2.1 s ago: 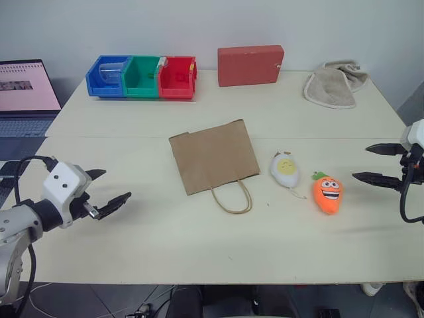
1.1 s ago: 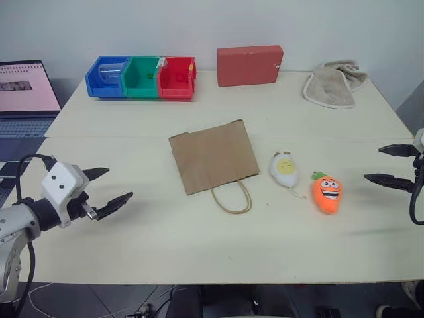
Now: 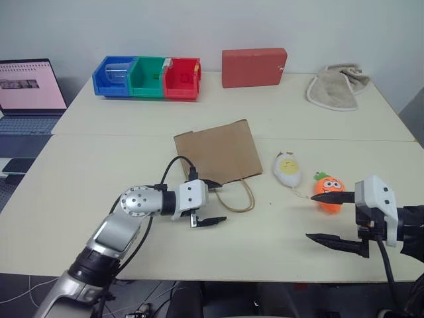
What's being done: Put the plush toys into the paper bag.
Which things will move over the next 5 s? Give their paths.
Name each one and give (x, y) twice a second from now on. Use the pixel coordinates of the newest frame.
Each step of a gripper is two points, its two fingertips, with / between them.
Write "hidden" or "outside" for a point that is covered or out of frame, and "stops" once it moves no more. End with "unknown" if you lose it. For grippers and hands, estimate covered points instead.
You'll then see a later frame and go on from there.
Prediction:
brown paper bag: (219, 156) (220, 156) (220, 156) (219, 155) (220, 151) (221, 146) (222, 141) (224, 145) (226, 149) stops
left gripper: (223, 185)/(227, 218) (238, 189)/(241, 208) (248, 199)/(248, 202) (242, 178)/(243, 180) (246, 160)/(246, 163) (241, 115)/(242, 119) (237, 76)/(238, 79) (245, 103)/(246, 106) (253, 129)/(254, 132) (254, 135)/(255, 137) (254, 137)/(255, 140)
right gripper: (310, 197)/(305, 235) (306, 202)/(299, 238) (303, 203)/(295, 238) (271, 193)/(266, 207) (235, 175)/(233, 178) (231, 172)/(229, 175) (232, 171)/(230, 174) (239, 166)/(234, 172) (245, 162)/(238, 170) (275, 163)/(266, 175) (290, 169)/(284, 178)

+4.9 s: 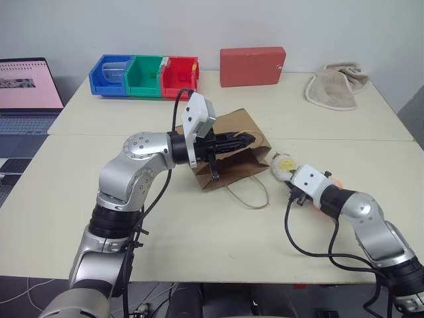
white egg plush toy: (286, 169) (290, 164) (248, 168) (238, 157) (233, 158) (233, 160) (231, 160) (231, 160) (231, 160) (233, 158) hidden
orange carrot plush toy: (328, 193) (328, 193) (329, 193) (329, 193) (329, 193) (332, 195) (330, 195) (325, 193) (270, 184) (236, 169) (223, 162)
left gripper: (254, 137)/(255, 140) (254, 138)/(254, 140) (256, 134)/(256, 137) (257, 136)/(258, 138) (261, 135)/(262, 137) (260, 137)/(261, 140) (258, 139)/(259, 142) (258, 139)/(258, 142) (258, 140)/(258, 142) (260, 139)/(261, 141) (259, 129)/(260, 132)
right gripper: (287, 170)/(281, 179) (300, 168)/(298, 174) (260, 168)/(256, 177) (242, 155)/(236, 163) (248, 152)/(236, 169) (290, 168)/(276, 195) (344, 189)/(325, 207) (330, 194)/(325, 199) (276, 187)/(272, 193) (239, 170)/(235, 175) (224, 164)/(220, 169)

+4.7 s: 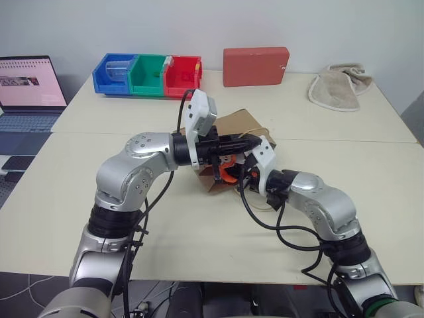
brown paper bag: (229, 150) (228, 150) (228, 150) (228, 151) (228, 151) (228, 151) (238, 144) (247, 145) (251, 153) stops
white egg plush toy: (235, 157) hidden hidden (232, 157) (232, 157) (231, 157) (244, 152) (258, 151) (267, 153) hidden hidden
orange carrot plush toy: (227, 164) (221, 160) (217, 156) (214, 157) (212, 157) (212, 158) (222, 161) (229, 162) hidden hidden hidden
left gripper: (261, 138)/(262, 141) (258, 123)/(259, 126) (257, 112)/(258, 115) (256, 117)/(256, 119) (255, 119)/(255, 121) (254, 119)/(255, 121) (250, 89)/(251, 92) (249, 76)/(249, 78) (250, 82)/(253, 87) (235, 85)/(246, 100) (209, 104)/(225, 127)
right gripper: (229, 166)/(225, 170) (221, 163)/(217, 168) (216, 158)/(209, 164) (237, 157)/(222, 177) (257, 169)/(242, 188) (271, 186)/(264, 194) (289, 160)/(286, 165) (303, 140)/(302, 143) (310, 128)/(306, 132) (330, 104)/(318, 112) (343, 98)/(325, 118)

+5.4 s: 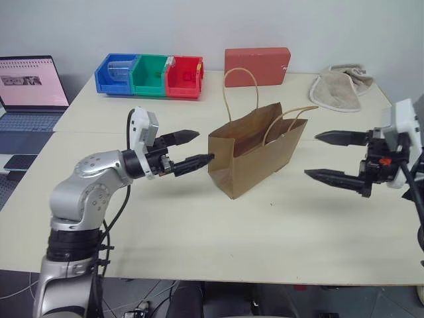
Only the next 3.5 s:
brown paper bag: (253, 151) (252, 151) (255, 152) (254, 152) (256, 154) (262, 162) (268, 170) (273, 176)
left gripper: (199, 133)/(215, 156) (212, 138)/(224, 160) (219, 146)/(231, 173) (228, 146)/(247, 165) (235, 152)/(246, 163) (240, 158)/(242, 160) (243, 160)/(245, 163) (247, 164)/(249, 166)
right gripper: (315, 136)/(304, 172) (300, 150)/(293, 185) (297, 157)/(293, 195) (297, 157)/(291, 195) (296, 158)/(290, 195) (301, 156)/(292, 194) (319, 158)/(305, 195) (337, 162)/(321, 199)

